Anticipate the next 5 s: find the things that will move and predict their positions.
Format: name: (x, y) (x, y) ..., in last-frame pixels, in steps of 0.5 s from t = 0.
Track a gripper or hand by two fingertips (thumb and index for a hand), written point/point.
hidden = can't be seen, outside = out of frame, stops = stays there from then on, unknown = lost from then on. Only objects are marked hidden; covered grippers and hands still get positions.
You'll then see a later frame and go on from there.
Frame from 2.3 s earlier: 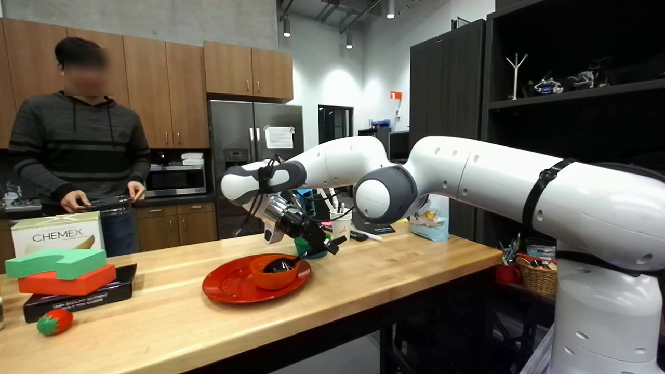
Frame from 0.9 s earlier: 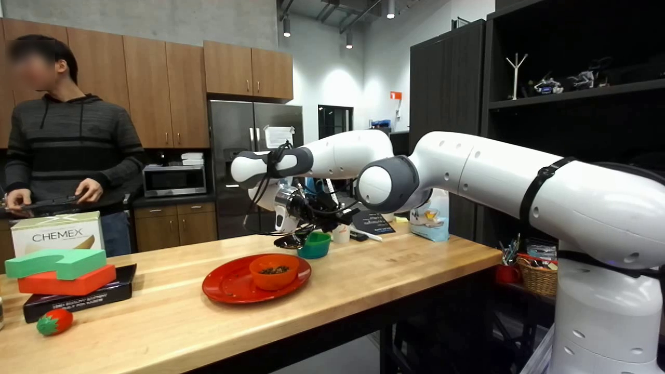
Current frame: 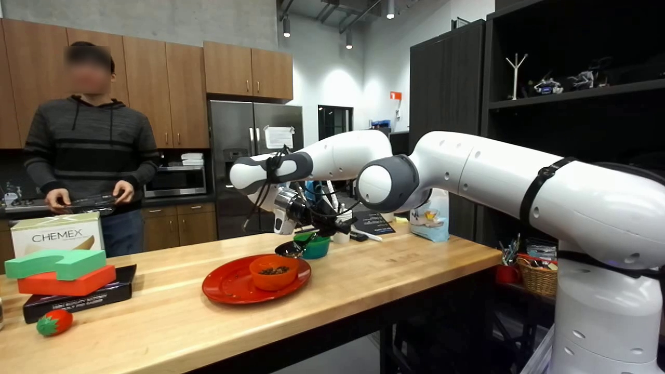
black serving spoon: (298, 244) (293, 247) (285, 244) (273, 239) (268, 234) (274, 232) (279, 228) (276, 217) (277, 215) (288, 211) (303, 207)
orange bowl: (274, 271) (274, 271) (272, 269) (267, 266) stops
clear glass dish: (90, 204) (144, 203) (197, 203) (231, 204) hidden hidden hidden hidden hidden hidden hidden
hand on the left: (69, 203)/(62, 209) (132, 202)/(129, 208) (193, 199)/(191, 205) (231, 195)/(230, 202) outside outside outside outside outside outside outside
hand on the right: (114, 194)/(116, 202) (161, 193)/(165, 199) outside outside outside outside outside outside outside outside outside
gripper: (350, 231)/(350, 230) (341, 237)/(341, 237) (328, 243)/(328, 242) (311, 235)/(312, 235) (301, 227)/(302, 227) (319, 226)/(320, 226) (325, 219)/(325, 218) (321, 212)/(322, 211) (316, 210)/(317, 210) (331, 203)/(331, 203) (342, 196)/(342, 196)

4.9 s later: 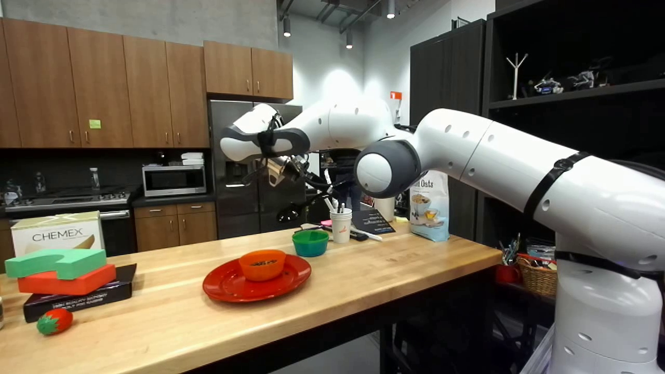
black serving spoon: (301, 207) (314, 207) (324, 208) (329, 215) (327, 218) (323, 219) (320, 222) (321, 224) (320, 232) (317, 240) hidden
gripper: (340, 197)/(340, 197) (351, 194)/(350, 194) (359, 192)/(359, 193) (363, 194)/(363, 195) (360, 197)/(360, 198) (357, 202)/(357, 202) (352, 209)/(352, 210) (355, 213)/(355, 214) (358, 213)/(358, 214) (358, 213)/(354, 215) (356, 213)/(350, 214)

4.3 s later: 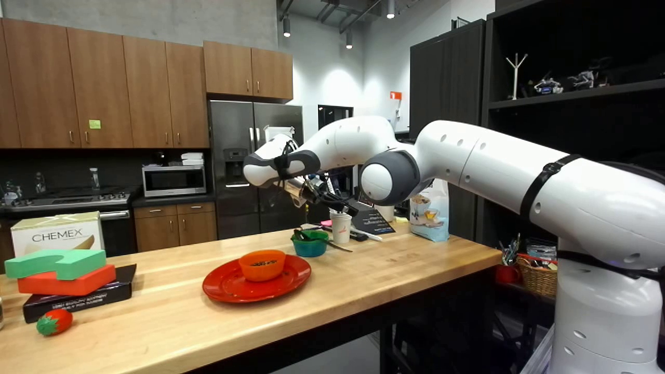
gripper: (358, 213)/(356, 214) (356, 213)/(351, 215) (355, 213)/(349, 214) (348, 213)/(345, 214) (336, 209)/(335, 209) (317, 195)/(315, 192) (293, 197)/(295, 190) (276, 200)/(280, 191) (259, 209)/(263, 202) (252, 226)/(256, 222) (249, 226)/(252, 222)

